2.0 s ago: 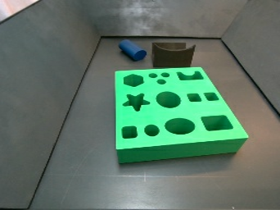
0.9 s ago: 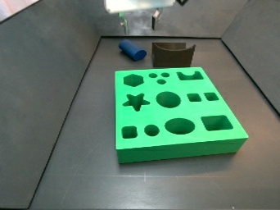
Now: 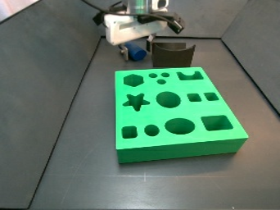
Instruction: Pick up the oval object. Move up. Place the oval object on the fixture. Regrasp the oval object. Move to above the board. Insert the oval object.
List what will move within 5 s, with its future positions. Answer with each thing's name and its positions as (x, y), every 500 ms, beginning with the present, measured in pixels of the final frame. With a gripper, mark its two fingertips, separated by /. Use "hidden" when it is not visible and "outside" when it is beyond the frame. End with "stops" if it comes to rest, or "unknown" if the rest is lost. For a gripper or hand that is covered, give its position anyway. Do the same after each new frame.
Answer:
blue oval peg: (133, 50) (133, 50) (132, 51) (132, 51) (132, 40) (132, 26) (134, 11) (136, 0) hidden hidden (175, 0)
gripper: (148, 51)/(129, 58) (142, 55)/(134, 59) (142, 55)/(134, 59) (142, 56)/(133, 60) (142, 44)/(133, 48) (143, 32)/(134, 36) (143, 13)/(133, 15) outside/(138, 1) outside outside (182, 4)/(169, 6)

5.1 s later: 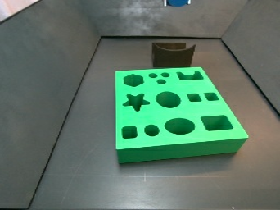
blue oval peg: (175, 0) (174, 2) (173, 7) (172, 20) (171, 38) (171, 46) stops
gripper: (184, 5)/(171, 6) (185, 5)/(171, 6) (185, 5)/(172, 6) (183, 22)/(170, 22) (181, 43)/(169, 42) (181, 48)/(169, 47) (191, 41)/(164, 41) (195, 21)/(166, 20) (201, 4)/(169, 2) (201, 2)/outside (199, 2)/outside

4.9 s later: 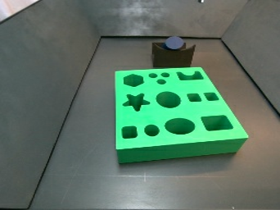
blue oval peg: (171, 48) (171, 48) (171, 48) (171, 48) (171, 48) (171, 48) (171, 48) (171, 48) (171, 37) (172, 22) (173, 4)
gripper: (200, 2)/outside (198, 1)/outside outside outside outside (188, 21)/(160, 20) (185, 39)/(159, 39) (185, 46)/(160, 47) (178, 46)/(167, 46) (179, 27)/(167, 27) (181, 4)/(167, 4)

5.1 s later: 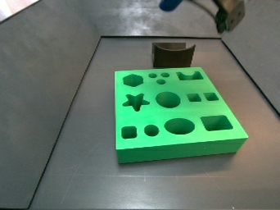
blue oval peg: (174, 0) hidden hidden hidden hidden hidden (154, 5) (177, 30) (187, 53) (190, 70) (192, 85)
gripper: outside outside outside outside outside outside outside (195, 22)/(166, 20) (204, 51)/(178, 50) (205, 63)/(179, 62) (205, 79)/(181, 79)

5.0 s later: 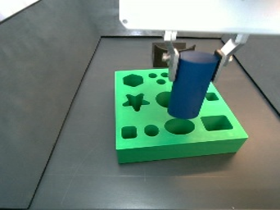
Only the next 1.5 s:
blue oval peg: (192, 85) (188, 97) (187, 104) (189, 113)
gripper: (205, 79)/(181, 79) (199, 92)/(177, 92) (199, 98)/(177, 99) (202, 109)/(181, 109)

